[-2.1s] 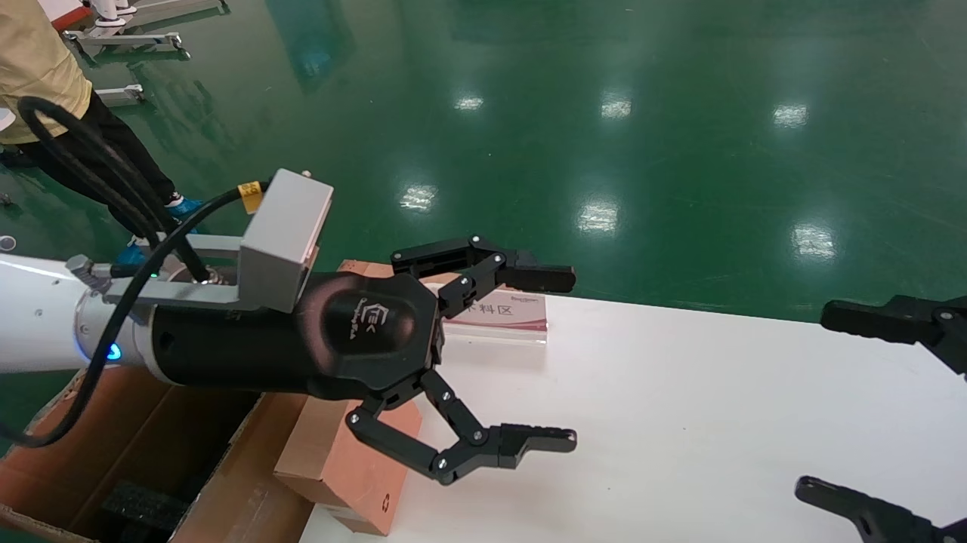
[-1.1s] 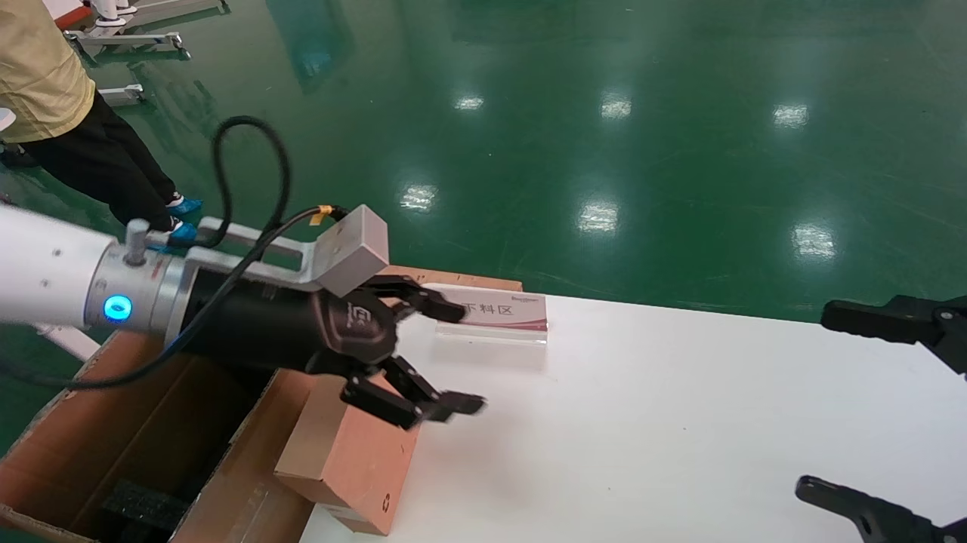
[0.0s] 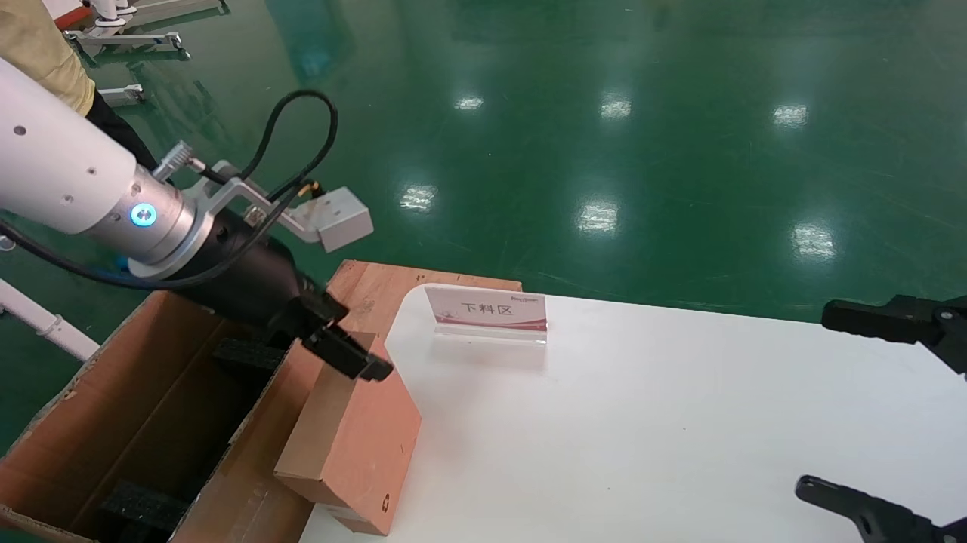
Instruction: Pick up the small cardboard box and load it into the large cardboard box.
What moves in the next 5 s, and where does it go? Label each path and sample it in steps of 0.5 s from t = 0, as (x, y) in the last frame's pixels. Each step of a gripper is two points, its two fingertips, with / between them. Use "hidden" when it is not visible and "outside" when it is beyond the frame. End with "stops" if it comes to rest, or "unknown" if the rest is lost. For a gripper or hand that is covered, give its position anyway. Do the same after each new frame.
small cardboard box: (351, 434) (351, 434) (359, 436) (349, 433) (350, 436) (349, 434) (349, 434) (349, 434) (349, 434) (348, 433) (326, 335)
robot's left gripper: (405, 358)/(376, 305) (378, 372)/(343, 324) (388, 369)/(350, 325) (390, 367)/(352, 324) (392, 387)/(353, 345) (389, 405)/(351, 362) (391, 410)/(352, 367) (390, 409)/(352, 367) (388, 405)/(357, 371) (383, 398)/(367, 380) (380, 359)/(371, 350)

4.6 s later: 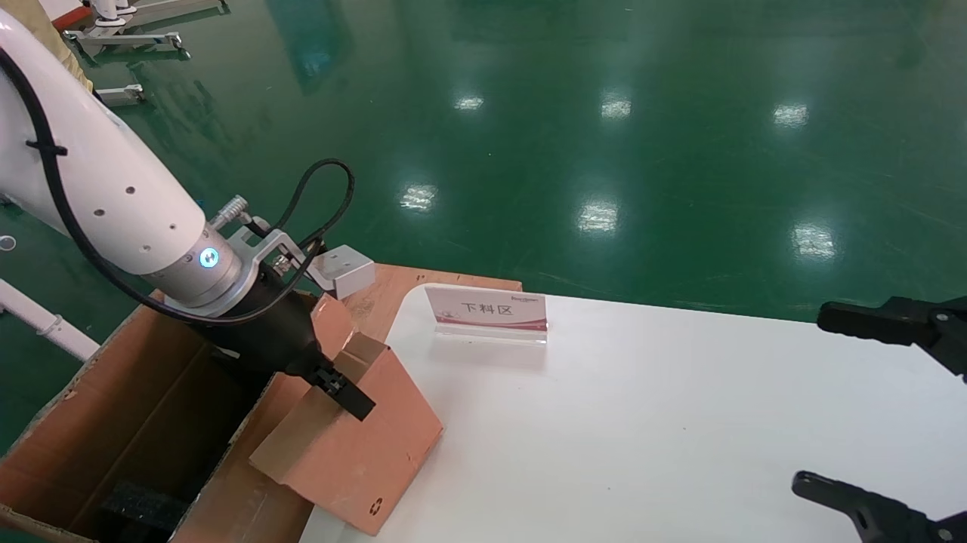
small cardboard box: (348, 433) (321, 311) (295, 189) (178, 246) (122, 370) (113, 422) (109, 416) (105, 411) (108, 407) (120, 407) (130, 417)
robot's left gripper: (382, 397)/(369, 382) (379, 335)/(370, 326) (319, 177)/(309, 169) (214, 200)/(203, 191) (164, 319)/(155, 312) (145, 368)/(137, 361) (136, 374)/(128, 367) (135, 362)/(127, 355) (140, 347)/(132, 339) (144, 345)/(136, 338) (143, 365)/(136, 359)
robot's right gripper: outside outside (943, 532)/(952, 450) (938, 497)/(941, 476) (938, 491)/(940, 481) (939, 505)/(943, 469) outside/(962, 438) outside outside stops

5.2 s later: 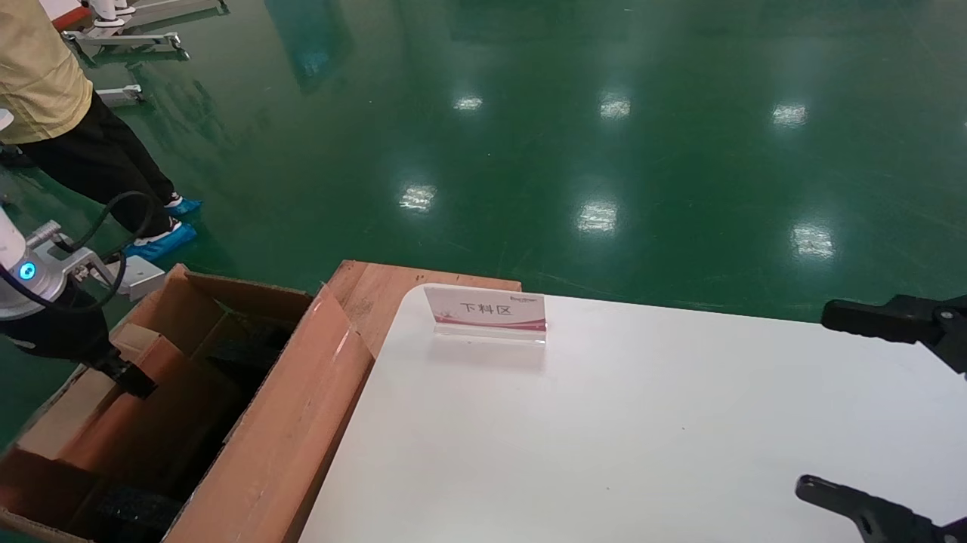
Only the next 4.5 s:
small cardboard box: (133, 422) (135, 423) (178, 438) (210, 443) stops
robot's left gripper: (144, 373)/(137, 367) (146, 380)/(137, 373) (148, 383)/(130, 368) (165, 370)/(132, 341) (257, 259)/(223, 220) (329, 207)/(296, 160) (434, 255)/(411, 200) (526, 316)/(512, 243) (579, 376)/(572, 273) (569, 429)/(569, 290)

